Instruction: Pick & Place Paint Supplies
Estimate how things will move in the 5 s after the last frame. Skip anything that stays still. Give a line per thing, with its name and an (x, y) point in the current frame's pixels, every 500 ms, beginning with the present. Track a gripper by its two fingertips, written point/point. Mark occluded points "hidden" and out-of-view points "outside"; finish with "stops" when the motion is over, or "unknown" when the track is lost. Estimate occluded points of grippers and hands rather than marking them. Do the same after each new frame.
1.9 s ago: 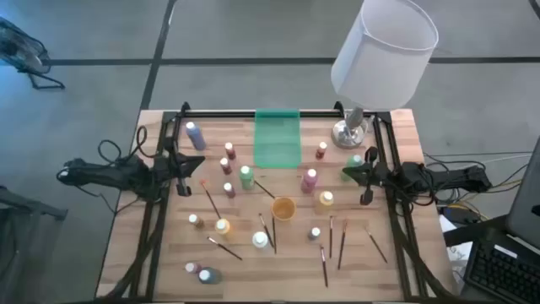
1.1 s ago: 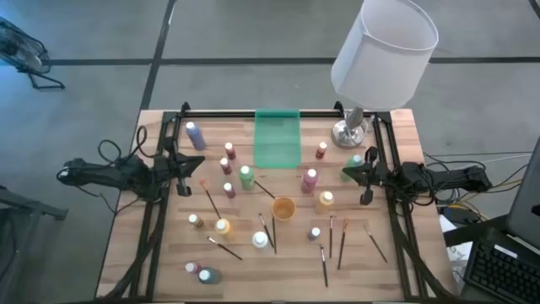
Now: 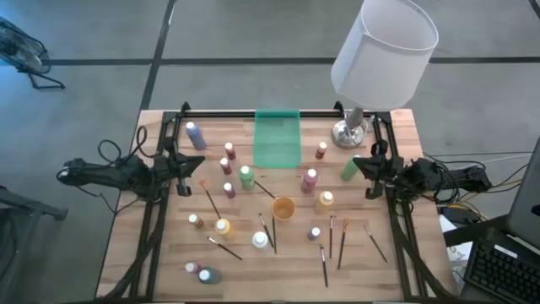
green paint bottle: (351, 168) (351, 168) (351, 168) (351, 168) (351, 168) (351, 168) (350, 168) (349, 168) (346, 168) (340, 158) (327, 149)
robot's right gripper: (353, 159)/(353, 159) (351, 162)/(351, 160) (358, 152)/(360, 147) (361, 161)/(366, 155) (355, 165)/(363, 157) (351, 165)/(359, 157) (350, 162)/(357, 157) (351, 160)/(355, 157) (348, 159)/(352, 156) (344, 151)/(347, 147) (333, 147)/(336, 142)

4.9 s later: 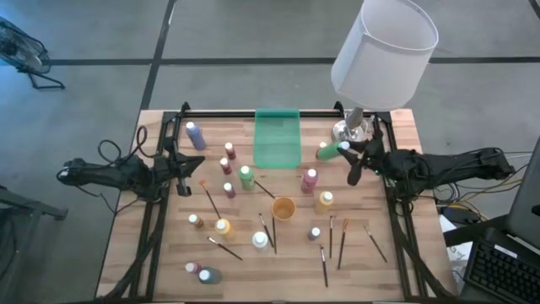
green paint bottle: (332, 150) (310, 146) (292, 133) (291, 127) (289, 120) (291, 116) (294, 115) (294, 115) hidden hidden hidden
robot's right gripper: (337, 147)/(340, 142) (314, 146)/(318, 141) (293, 129)/(297, 125) (280, 113)/(285, 110) (286, 107)/(291, 105) (292, 106)/(296, 104) (292, 105)/(297, 103) (289, 105)/(295, 103) (289, 105)/(296, 101) (288, 105)/(299, 99) (287, 100)/(297, 94)

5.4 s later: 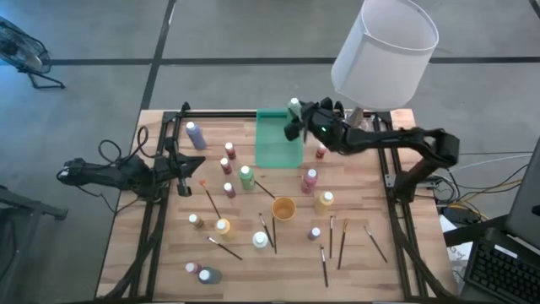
pink paint bottle: (309, 182) (309, 182) (309, 182) (309, 182) (309, 182) (309, 182) (309, 182) (307, 178) (305, 173) (301, 169) (292, 163)
robot's right gripper: (290, 110)/(299, 104) (313, 147)/(319, 138) (330, 156)/(334, 150) (322, 170)/(324, 164) (314, 179)/(316, 169) (308, 182)/(311, 170) (307, 179)/(309, 172) (308, 175)/(309, 170) (306, 169)/(307, 163) (303, 166)/(305, 160) (295, 161)/(296, 155)

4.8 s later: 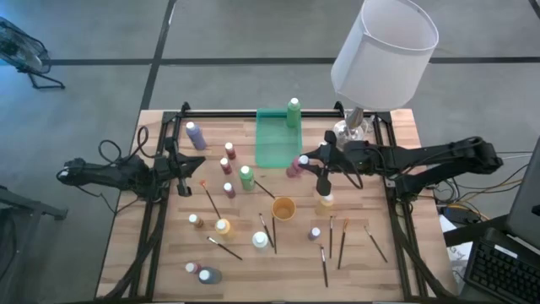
pink paint bottle: (296, 166) (285, 159) (278, 142) (270, 125) (277, 122) (279, 120) stops
robot's right gripper: (299, 163)/(300, 157) (285, 156)/(287, 149) (269, 142)/(272, 137) (269, 118)/(273, 114) (274, 115)/(277, 111) (277, 111)/(281, 108) (278, 112)/(282, 109) (279, 113)/(283, 110) (277, 114)/(284, 109) (278, 111)/(285, 105) (281, 119)/(286, 114)

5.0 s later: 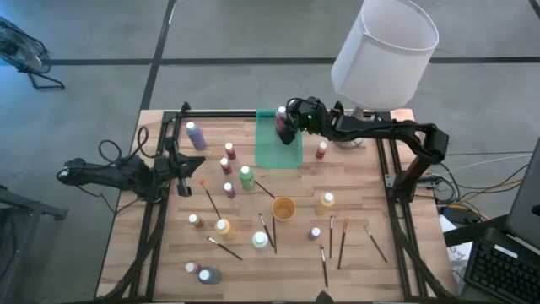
robot's right gripper: (281, 119)/(286, 114) (297, 132)/(300, 129) (320, 143)/(322, 141) (322, 150)/(325, 147) (318, 153)/(323, 148) (320, 151)/(325, 147) (332, 165)/(334, 162) (339, 187)/(339, 186) (342, 199)/(342, 199) (341, 199)/(341, 198) (338, 200)/(338, 192)

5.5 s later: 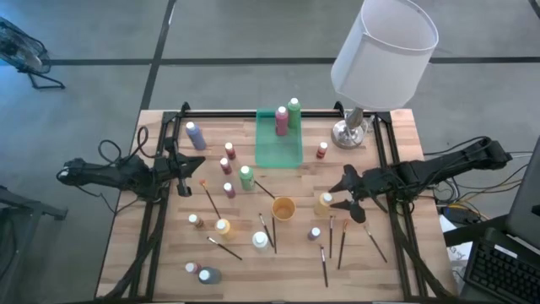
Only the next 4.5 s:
yellow paint bottle: (324, 203) (323, 204) (322, 205) (323, 204) (323, 203) (316, 189) (308, 175) (295, 156) (281, 137) (278, 137)
robot's right gripper: (330, 206)/(328, 193) (325, 206)/(324, 192) (322, 205)/(321, 196) (322, 202)/(322, 195) (322, 199)/(321, 193) (318, 195)/(318, 188) (312, 178)/(313, 171) (296, 152)/(298, 146) (276, 128)/(279, 123) (278, 126)/(281, 122)

